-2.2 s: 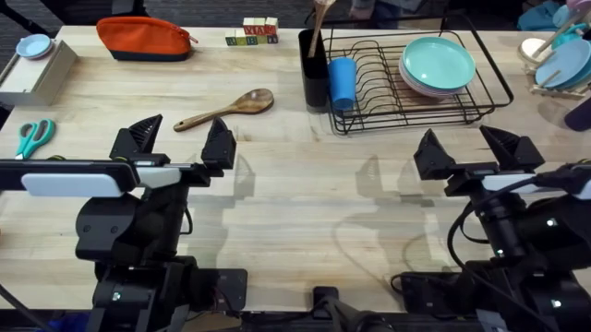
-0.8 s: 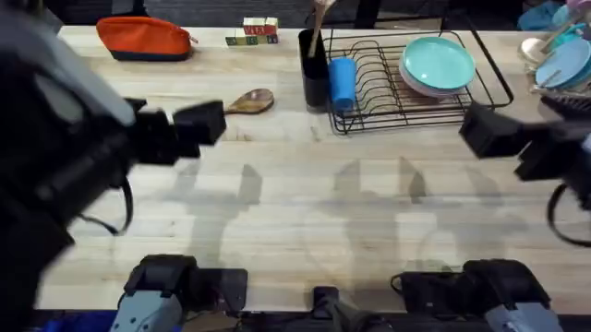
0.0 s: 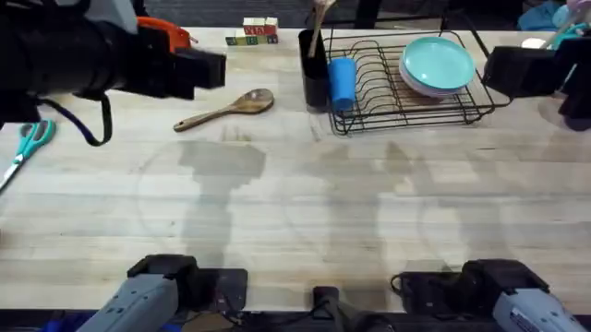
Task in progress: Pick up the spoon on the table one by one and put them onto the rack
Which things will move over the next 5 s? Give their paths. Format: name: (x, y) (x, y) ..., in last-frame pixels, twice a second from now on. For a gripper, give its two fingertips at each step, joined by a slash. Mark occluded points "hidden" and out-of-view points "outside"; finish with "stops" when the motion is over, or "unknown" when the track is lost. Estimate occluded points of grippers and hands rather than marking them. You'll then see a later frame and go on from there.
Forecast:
robot's left gripper: (147, 54)/(209, 66) (170, 63)/(217, 90) (184, 44)/(219, 82) (186, 52)/(215, 89) (199, 66)/(224, 98) (207, 81)/(229, 111) (207, 82)/(227, 112) (214, 95)/(232, 122) (217, 100)/(234, 126) (218, 103)/(235, 127) (226, 112)/(230, 118)

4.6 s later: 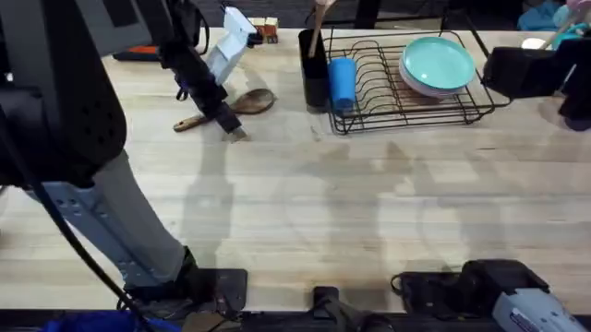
wooden spoon: (229, 109) (230, 111) (231, 112) (230, 111) (226, 66) (248, 28) (265, 5) (286, 11) (327, 19) (340, 31) (345, 44)
robot's left gripper: (219, 104)/(235, 126) (227, 112)/(230, 117) (229, 114)/(229, 115) (229, 111)/(229, 111) (226, 68)/(226, 68) (239, 30)/(239, 30) outside outside outside (359, 16)/(359, 16) (349, 47)/(349, 47)
robot's right gripper: (497, 52)/(571, 48) (497, 52)/(571, 48) (497, 52)/(571, 48) (497, 52)/(571, 48) (497, 52)/(571, 48) (503, 40)/(579, 36) stops

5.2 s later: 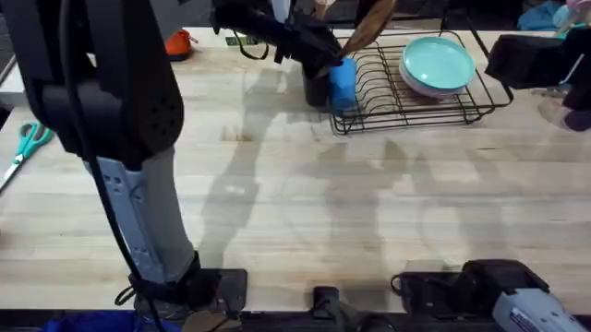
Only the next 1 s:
wooden spoon: (347, 50) (344, 55) (340, 60)
robot's left gripper: (344, 55)/(344, 55) (335, 66)/(335, 66) (332, 52)/(336, 78)

